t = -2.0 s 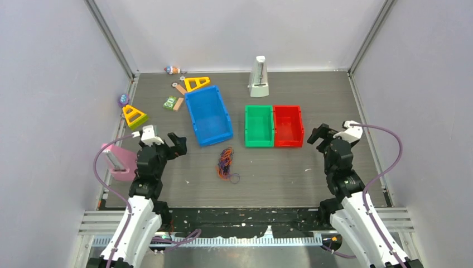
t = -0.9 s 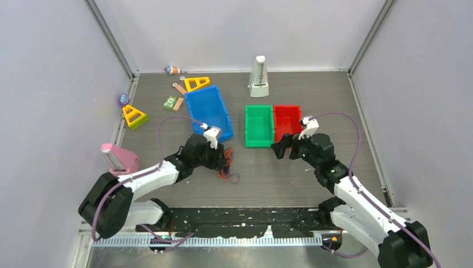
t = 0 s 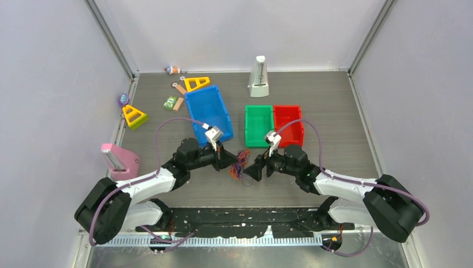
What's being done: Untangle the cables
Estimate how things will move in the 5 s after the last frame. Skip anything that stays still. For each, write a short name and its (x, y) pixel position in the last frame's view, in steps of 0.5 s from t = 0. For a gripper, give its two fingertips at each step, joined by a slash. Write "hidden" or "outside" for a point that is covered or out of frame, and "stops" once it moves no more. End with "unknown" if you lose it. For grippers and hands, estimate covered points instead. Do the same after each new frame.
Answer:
orange cable: (239, 164) (238, 167) (223, 163) (199, 155) (226, 165) (253, 175) (262, 178) (261, 178) (271, 161) (298, 156) (310, 155)
purple cable: (240, 167) (239, 169) (224, 166) (199, 160) (222, 168) (246, 175) (254, 180) (254, 181) (251, 163) (276, 157) (275, 155)
black cable: (239, 167) (239, 168) (224, 165) (199, 158) (223, 167) (248, 175) (256, 179) (256, 180) (253, 162) (266, 157) (263, 159)
robot's left gripper: (237, 159)/(238, 159) (237, 160)/(237, 161) (230, 153)/(230, 153) (190, 146)/(191, 146) (218, 156)/(219, 156) (231, 146)/(244, 156) (234, 157)/(247, 168) (251, 170)/(256, 175) (229, 156)/(229, 157) (189, 145)/(190, 145) (172, 149)/(172, 148)
robot's right gripper: (244, 171)/(254, 160) (238, 173)/(246, 167) (258, 154)/(258, 154) (303, 153)/(304, 154) (260, 154)/(277, 149) (259, 155)/(276, 149) (263, 166)/(278, 162) (265, 176)/(275, 175) (283, 166)/(284, 166) (315, 161)/(316, 162) (327, 163)/(328, 164)

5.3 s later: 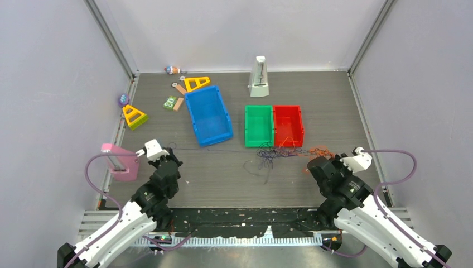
orange cable: (316, 154) (274, 155) (250, 165) (247, 173) (249, 171) (257, 165) (267, 161) (257, 164) (249, 164) (242, 160) (234, 158)
purple cable: (275, 154) (259, 166) (250, 171) (248, 171) (249, 170) (256, 166) (267, 163) (258, 164) (253, 163) (260, 162) (269, 162)
black cable: (262, 161) (254, 172) (250, 179) (250, 180) (252, 179) (257, 174) (264, 167) (259, 169) (255, 171) (259, 169) (261, 161)
robot's left gripper: (169, 148)/(169, 148) (210, 149)/(225, 159) (225, 152)/(237, 166) (232, 154)/(244, 165) (240, 161)/(249, 169) (242, 159)/(242, 159) (208, 147)/(209, 147) (231, 156)/(242, 169) (243, 157)/(250, 166) (229, 151)/(230, 151) (205, 146)/(206, 146)
robot's right gripper: (332, 160)/(333, 161) (279, 152)/(280, 152) (258, 151)/(275, 145) (263, 166)/(276, 162) (251, 170)/(259, 167) (261, 159)/(262, 159) (287, 158)/(288, 158) (258, 160)/(259, 160) (252, 162)/(253, 162) (273, 160)/(274, 160) (295, 159)/(306, 165)

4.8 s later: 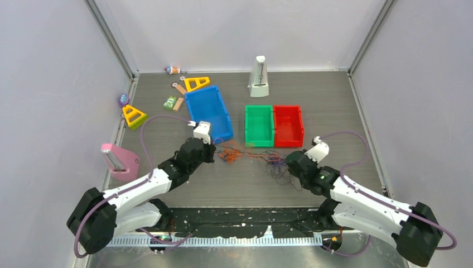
orange cable: (235, 155) (233, 161) (234, 164) (235, 160) (236, 157) (232, 157) (229, 157) (228, 157) (235, 155) (250, 154) (260, 155)
purple cable: (276, 163) (263, 161) (265, 164) (262, 164) (260, 164) (251, 163) (244, 162) (240, 161) (250, 157) (273, 158) (276, 158)
black cable: (272, 165) (250, 157) (251, 161) (252, 162) (253, 163) (251, 166) (250, 169) (248, 171) (246, 167) (253, 161) (257, 160)
robot's left gripper: (214, 146)/(214, 146) (218, 150)/(218, 150) (222, 152)/(223, 152) (221, 151)/(221, 152) (211, 148)/(212, 148) (188, 145)/(189, 145) (199, 145)/(200, 146) (202, 146)/(203, 146) (196, 144)/(197, 144) (192, 145)/(192, 145) (191, 146)/(192, 146)
robot's right gripper: (293, 163)/(294, 163) (274, 160)/(293, 160) (239, 168)/(251, 159) (230, 168)/(240, 162) (243, 158)/(244, 157) (294, 158)/(295, 158) (273, 156)/(293, 156) (235, 160)/(254, 151) (260, 160)/(262, 160) (289, 153)/(290, 154) (293, 152)/(295, 153)

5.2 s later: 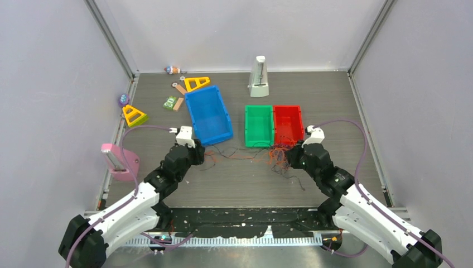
orange cable: (262, 155) (258, 158) (255, 161) (250, 161) (243, 159) (241, 159) (240, 160) (249, 161) (263, 163) (249, 167) (246, 171)
purple cable: (275, 158) (268, 160) (262, 162) (254, 160) (242, 152) (240, 150) (240, 150) (238, 148) (243, 152) (249, 161) (249, 163)
black cable: (257, 161) (252, 164) (246, 168) (237, 170) (224, 170) (222, 170) (221, 169) (221, 164) (220, 166) (222, 173) (222, 175)
robot's left gripper: (195, 146)/(204, 147) (222, 152)/(235, 163) (240, 159)/(249, 172) (247, 160)/(247, 161) (229, 153)/(230, 153) (230, 155)/(231, 156) (230, 156)/(231, 156) (209, 145)/(209, 145) (212, 149)/(216, 150) (220, 150)/(233, 159) (234, 151)/(241, 156)
robot's right gripper: (287, 153)/(288, 153) (273, 159)/(274, 158) (262, 161)/(264, 160) (267, 152)/(269, 151) (275, 151)/(294, 151) (248, 155)/(263, 151) (244, 149)/(245, 149) (288, 147)/(289, 147) (307, 147)/(308, 147) (275, 156)/(293, 153) (263, 156)/(279, 152)

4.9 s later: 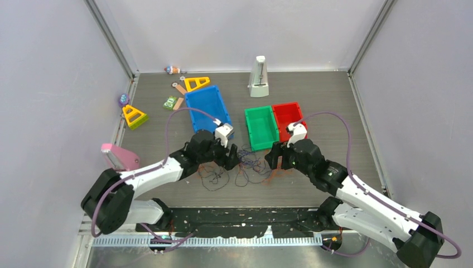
orange cable: (247, 170) (244, 172) (244, 172) (242, 172) (240, 172) (244, 171) (248, 170) (245, 172) (243, 173) (241, 174) (229, 174)
robot's left gripper: (229, 151)/(240, 160) (237, 156)/(239, 158) (238, 158)/(238, 159) (240, 159)/(240, 159) (237, 155)/(237, 156) (206, 146)/(207, 146) (217, 148)/(217, 148) (229, 154)/(229, 154) (231, 156)/(231, 157) (227, 152)/(233, 160) (228, 144)/(238, 153)
robot's right gripper: (266, 157)/(282, 153) (256, 158)/(270, 154) (250, 163)/(262, 159) (242, 168)/(253, 161) (246, 163)/(246, 163) (278, 162)/(279, 163) (285, 158)/(286, 158) (258, 166)/(273, 158) (243, 165)/(257, 154) (244, 159)/(245, 158) (251, 168)/(251, 167)

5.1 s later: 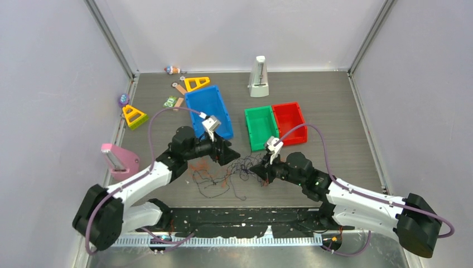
orange cable: (228, 174) (229, 174) (236, 172) (249, 169) (247, 169) (246, 170) (244, 170) (243, 168) (244, 167) (241, 167) (233, 165)
purple cable: (245, 169) (247, 168) (253, 164) (261, 159) (253, 160) (249, 161) (251, 161) (261, 161) (268, 160) (267, 160) (263, 159)
black cable: (220, 180) (220, 180) (220, 175) (222, 167) (221, 170) (220, 172) (225, 170) (237, 165) (245, 166) (245, 164) (241, 159)
robot's left gripper: (231, 145)/(240, 154) (244, 165)/(248, 170) (230, 154)/(231, 154) (212, 146)/(213, 146) (224, 153)/(224, 153) (227, 154)/(228, 154) (224, 152)/(224, 152) (207, 145)/(207, 145) (203, 144)/(204, 145) (191, 145)/(192, 145) (191, 131)/(192, 131)
robot's right gripper: (251, 168)/(251, 168) (251, 168)/(252, 168) (274, 157)/(275, 157) (316, 158)/(317, 158) (272, 157)/(290, 153) (237, 166)/(248, 153) (241, 155)/(241, 155) (294, 151)/(295, 152) (316, 155)/(317, 156) (340, 154)/(340, 154) (325, 143)/(326, 143)

